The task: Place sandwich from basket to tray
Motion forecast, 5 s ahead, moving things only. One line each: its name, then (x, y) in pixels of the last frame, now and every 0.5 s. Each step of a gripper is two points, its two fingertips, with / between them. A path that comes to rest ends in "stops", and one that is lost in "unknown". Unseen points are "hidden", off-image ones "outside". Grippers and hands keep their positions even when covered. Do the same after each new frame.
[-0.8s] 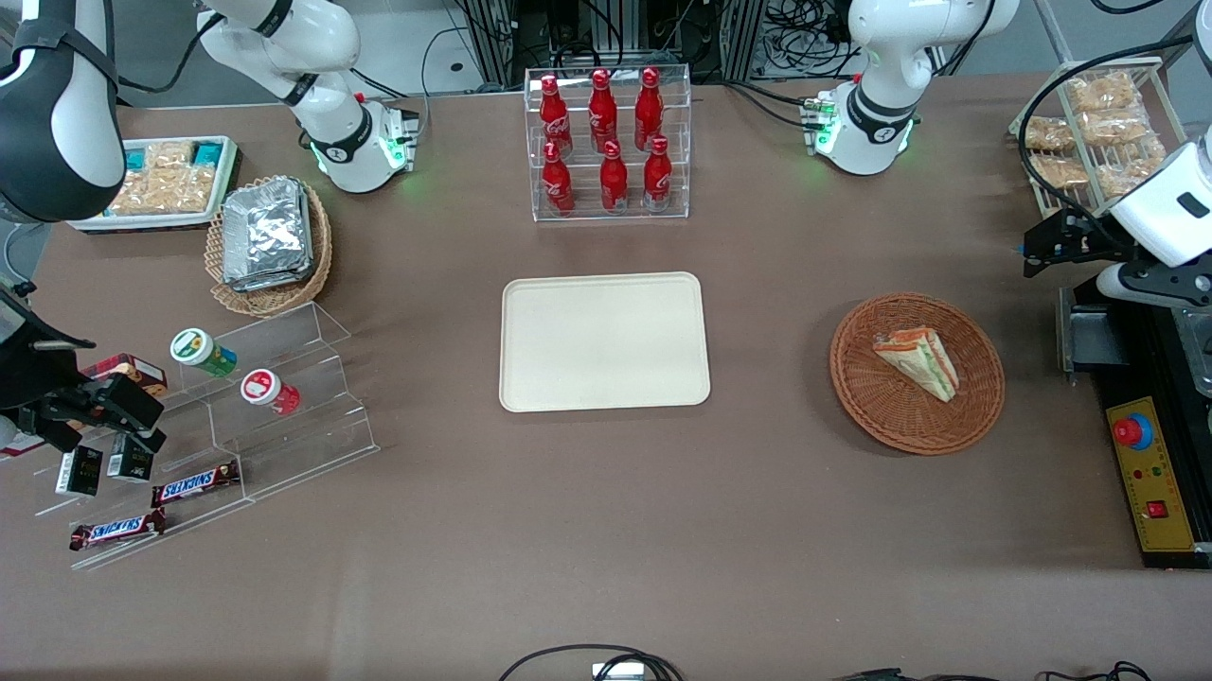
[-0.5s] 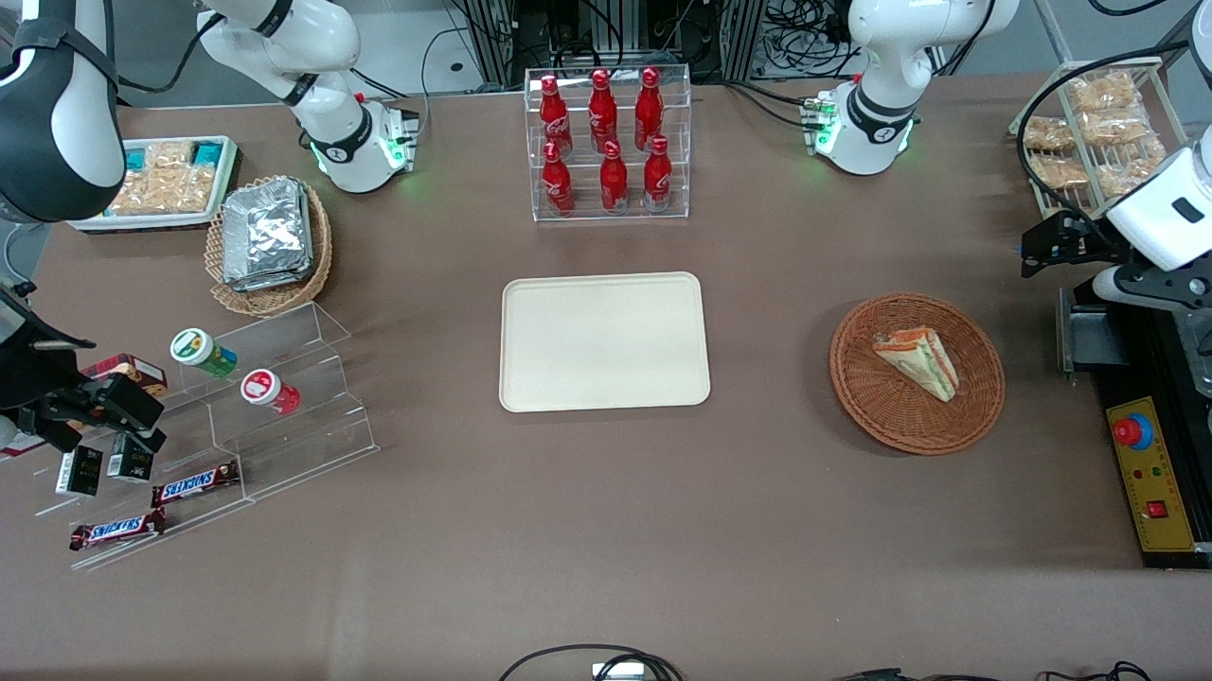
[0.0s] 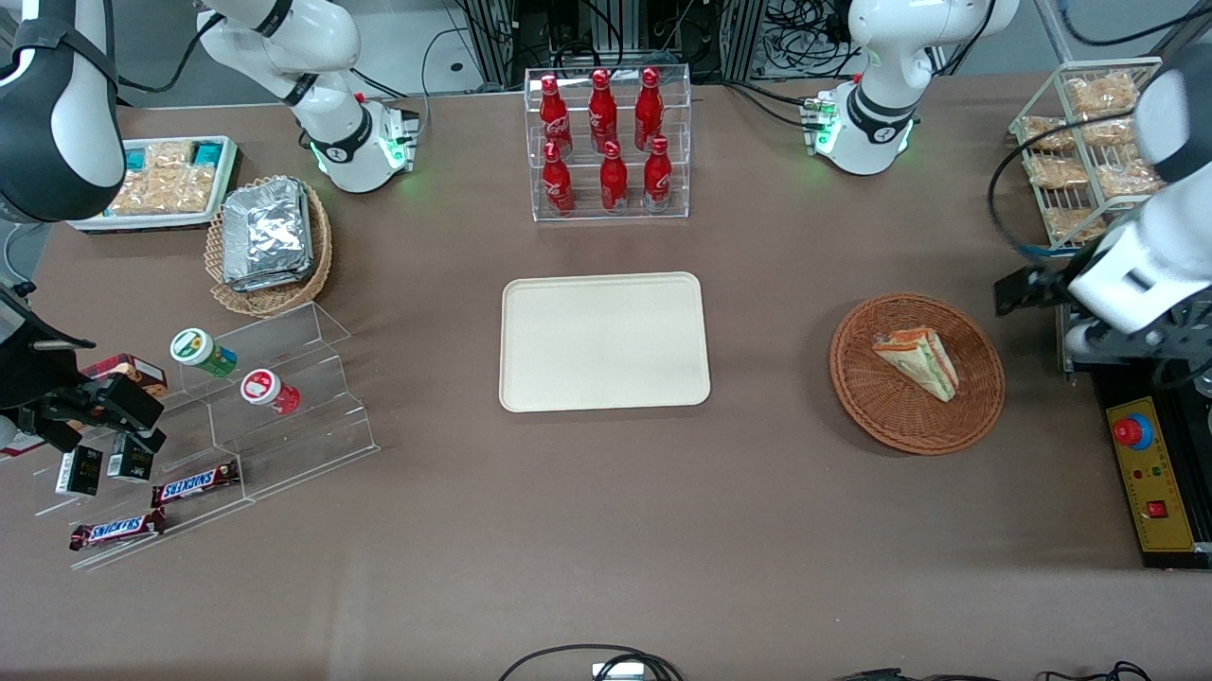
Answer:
wrapped triangular sandwich: (918, 361) (918, 361) (918, 361) (918, 361) (918, 361) (918, 362) (918, 364) (935, 358) (947, 351) (903, 348) (823, 344)
gripper: (1003, 308)/(1077, 310) (950, 348)/(1008, 332) (929, 357)/(975, 330) (913, 363)/(950, 333) (903, 370)/(936, 339) (901, 374)/(931, 343) (907, 366)/(919, 354) (925, 358)/(932, 351) (944, 344)/(954, 338) (906, 342)/(919, 337) (810, 324)/(824, 324)

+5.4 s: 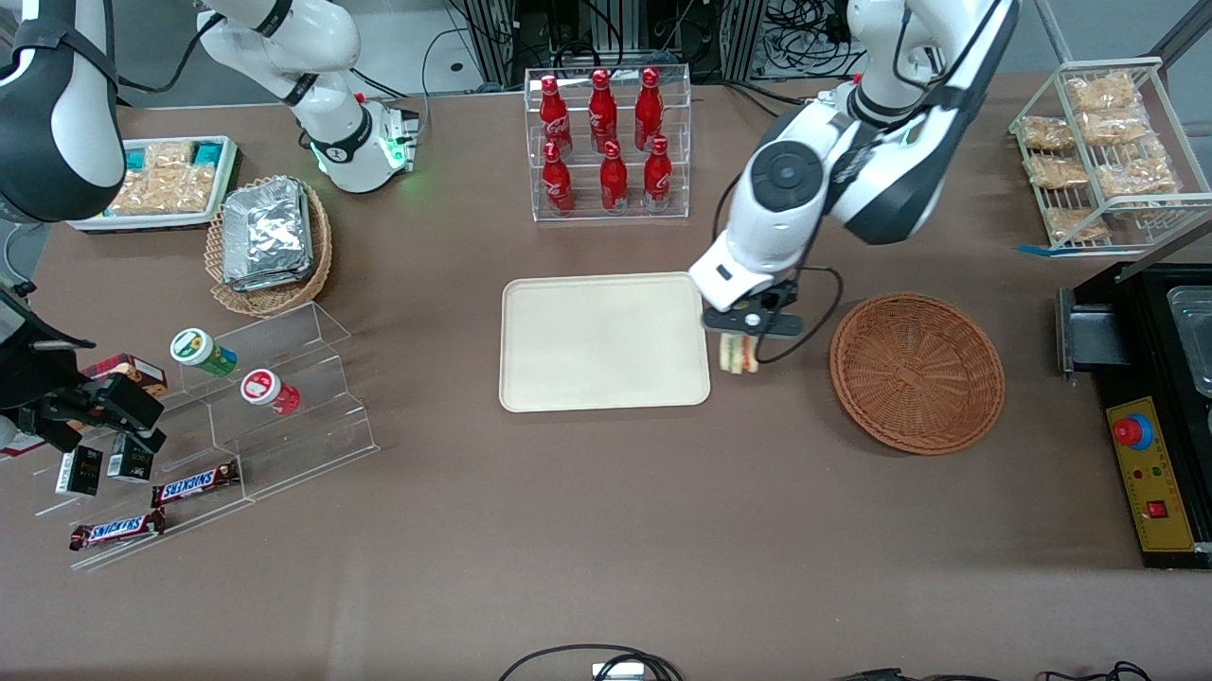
wrapped triangular sandwich: (739, 333) (686, 329) (662, 329) stops
gripper: (734, 311)/(747, 312) (675, 310)/(687, 311) (654, 318)/(664, 318) (652, 317)/(667, 318) (634, 318)/(681, 319) (658, 347)/(711, 338) (739, 375)/(794, 352) (824, 384)/(883, 358) (924, 352)/(994, 332) (1002, 314)/(1079, 303) (1030, 283)/(1112, 284)

